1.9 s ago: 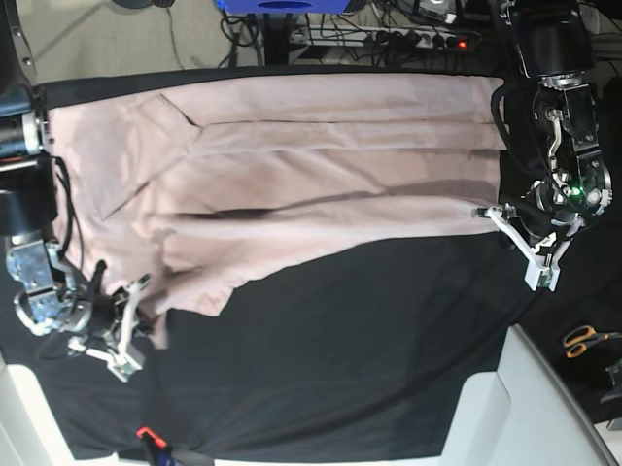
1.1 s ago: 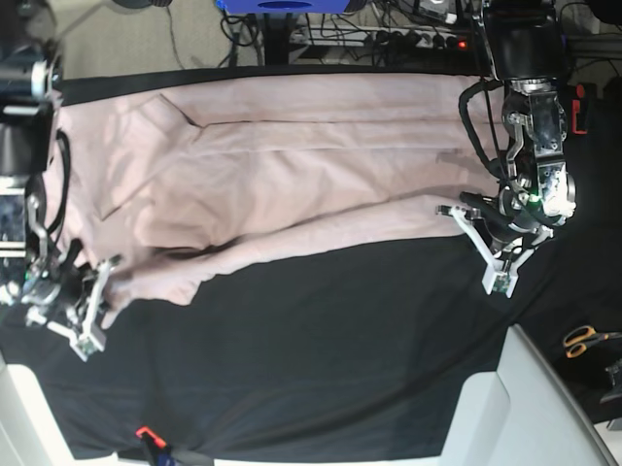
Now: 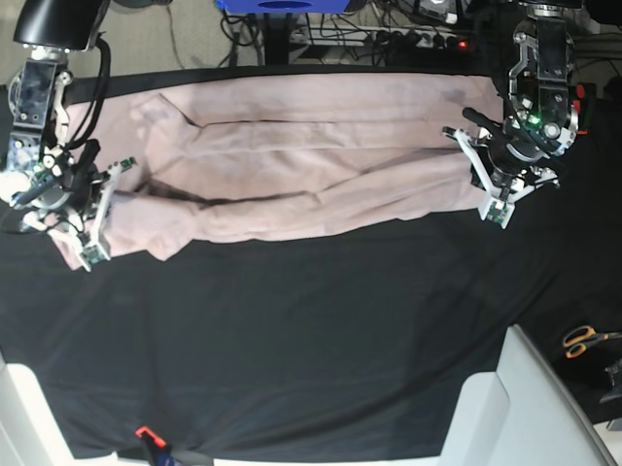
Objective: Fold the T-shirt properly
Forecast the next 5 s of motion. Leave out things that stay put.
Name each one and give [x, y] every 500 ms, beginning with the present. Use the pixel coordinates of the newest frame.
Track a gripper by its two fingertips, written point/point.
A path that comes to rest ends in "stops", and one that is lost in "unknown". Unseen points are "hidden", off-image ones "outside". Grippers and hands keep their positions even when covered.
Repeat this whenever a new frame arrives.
robot's left gripper: [478, 185]/[476, 184] [480, 189]/[478, 188] [484, 160]/[481, 158] [484, 159]/[482, 158] [485, 161]/[483, 160] [484, 154]/[482, 153] [487, 148]/[485, 146] [507, 202]/[469, 180] [501, 191]/[501, 191] [495, 175]/[495, 175] [495, 179]/[495, 179]
robot's right gripper: [106, 218]/[105, 218] [119, 193]/[118, 193] [124, 179]/[123, 179] [125, 163]/[124, 164] [123, 156]/[122, 157] [132, 150]/[131, 151] [132, 143]/[127, 145] [129, 159]/[90, 174] [101, 236]/[99, 236] [88, 231]/[87, 231] [72, 235]/[71, 235]

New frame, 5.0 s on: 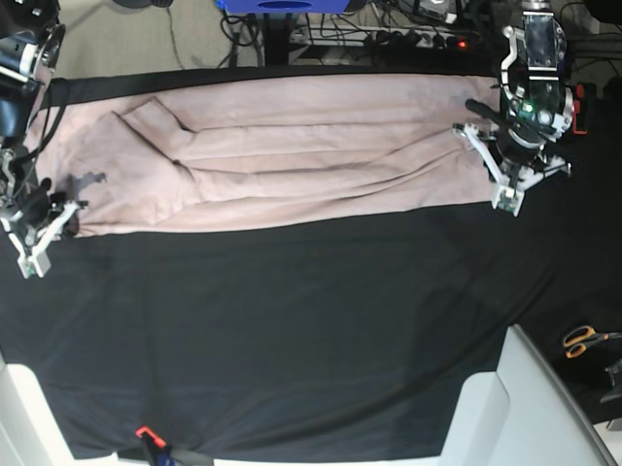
pink T-shirt: [261, 155] [261, 155] [261, 155] [261, 157] [261, 158] [261, 158] [261, 158] [261, 158] [261, 157] [237, 158] [215, 159]
robot's left gripper: [495, 179]/[495, 179] [486, 196]/[486, 196] [477, 186]/[477, 186] [489, 214]/[489, 214] [516, 192]/[516, 191] [510, 173]/[510, 173] [536, 140]/[497, 140] [509, 152]/[477, 161] [472, 149]/[469, 149] [425, 158]/[421, 157] [325, 161]/[320, 158]
robot's right gripper: [72, 235]/[71, 235] [70, 253]/[69, 253] [83, 236]/[82, 236] [85, 231]/[84, 231] [78, 208]/[77, 208] [71, 216]/[70, 216] [81, 179]/[80, 179] [81, 168]/[81, 168] stops

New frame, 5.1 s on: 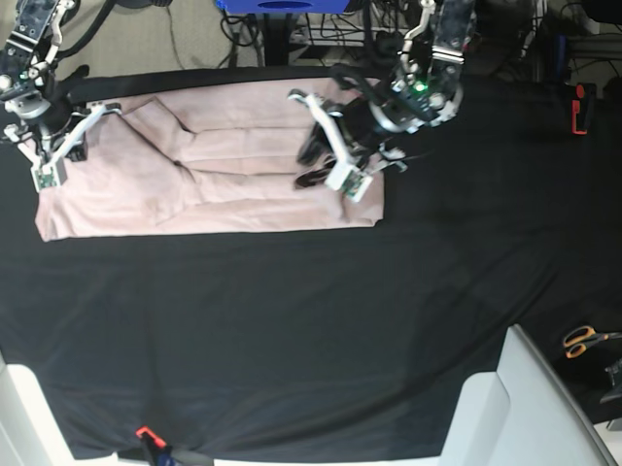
pink T-shirt: [211, 159] [207, 159] [203, 159] [199, 159] [196, 158] stops
robot's left gripper: [308, 164]/[303, 161] [276, 170]/[272, 168] [253, 169]/[249, 166] [249, 185]/[232, 174] [201, 201]/[179, 180] [297, 219]/[296, 219] [516, 145]/[516, 145] stops
robot's right gripper: [82, 163]/[81, 164] [82, 163]/[81, 164] [81, 164]/[81, 164] [81, 164]/[81, 164] [80, 165]/[80, 165] [131, 179]/[131, 180] [219, 219]/[193, 235] [245, 214]/[213, 231] [233, 222]/[232, 222] [206, 229]/[205, 229] [204, 207]/[168, 222]

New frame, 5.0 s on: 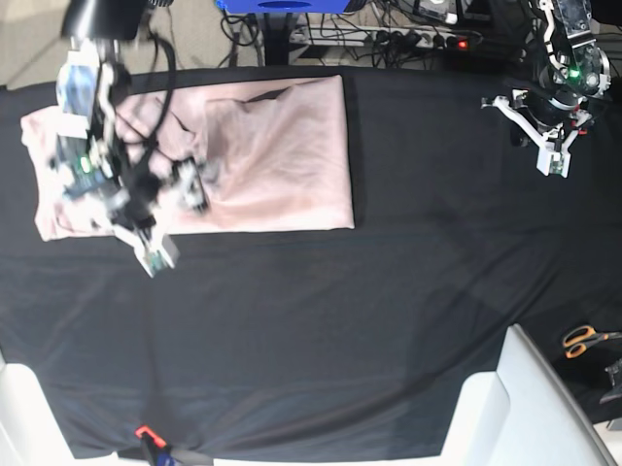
robot's left gripper: [517, 143]/[517, 143] [532, 148]/[532, 148] [530, 140]/[530, 140] [530, 140]/[530, 140] [530, 140]/[530, 140] [529, 135]/[529, 135] [527, 138]/[527, 138] [481, 160]/[481, 160] [483, 159]/[483, 159] [482, 151]/[481, 151] [482, 150]/[482, 150]
robot's right gripper: [204, 207]/[168, 222] [212, 133]/[178, 146] [217, 123]/[192, 132] [204, 127]/[204, 127] [197, 112]/[196, 112] [180, 109]/[180, 109] [181, 130]/[154, 138] [206, 169]/[205, 170] [194, 184]/[193, 184] [218, 197]/[217, 197] [58, 196]/[17, 184]

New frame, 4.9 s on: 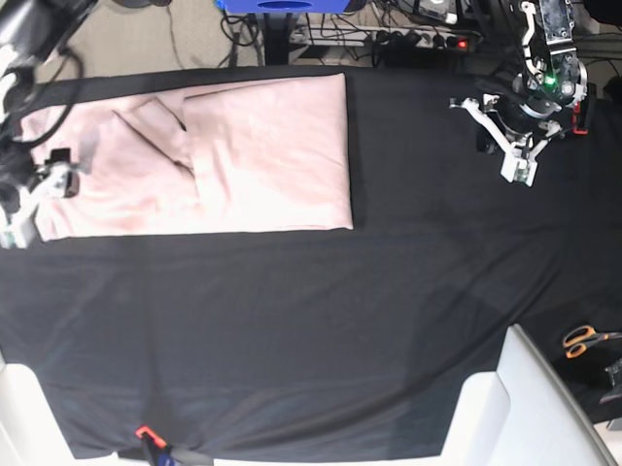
pink T-shirt: [192, 158] [192, 158] [192, 158] [193, 158] [196, 158] [207, 157] [222, 158] [236, 158] [258, 157] [271, 156] [273, 156]
robot's left gripper: [483, 150]/[482, 149] [483, 149]/[483, 149] [488, 143]/[488, 143] [488, 141]/[488, 141] [486, 132]/[486, 132] [485, 132]/[485, 132] [502, 120]/[501, 120] [507, 115]/[507, 115] [506, 115]/[506, 115] [503, 115]/[503, 115] [501, 107]/[501, 107]
robot's right gripper: [75, 198]/[44, 198] [30, 185]/[12, 163] [49, 194]/[32, 173] [72, 188]/[51, 173] [84, 175]/[66, 169] [84, 168]/[81, 167] [122, 180]/[118, 180] [155, 194]/[150, 196] [223, 174]/[218, 175] [283, 176]/[278, 177] [299, 178]/[293, 179]

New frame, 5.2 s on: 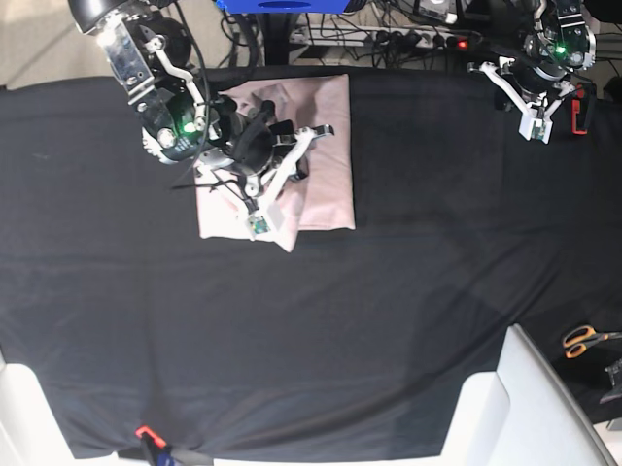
robot's left gripper: [501, 107]/[501, 107] [501, 107]/[501, 107] [503, 108]/[503, 108] [502, 108]/[502, 108] [504, 108]/[503, 108] [504, 109]/[504, 109] [503, 111]/[503, 111] [501, 111]/[501, 111] [501, 130]/[500, 130] [438, 139]/[437, 139] [414, 167]/[376, 156]
robot's right gripper: [305, 179]/[299, 181] [317, 173]/[299, 177] [313, 206]/[294, 217] [253, 187]/[252, 187] [315, 198]/[314, 198] [347, 202]/[347, 203] [259, 149]/[259, 149] [299, 117]/[299, 117] [332, 116]/[332, 116] [234, 177]/[233, 177] [222, 143]/[221, 144]

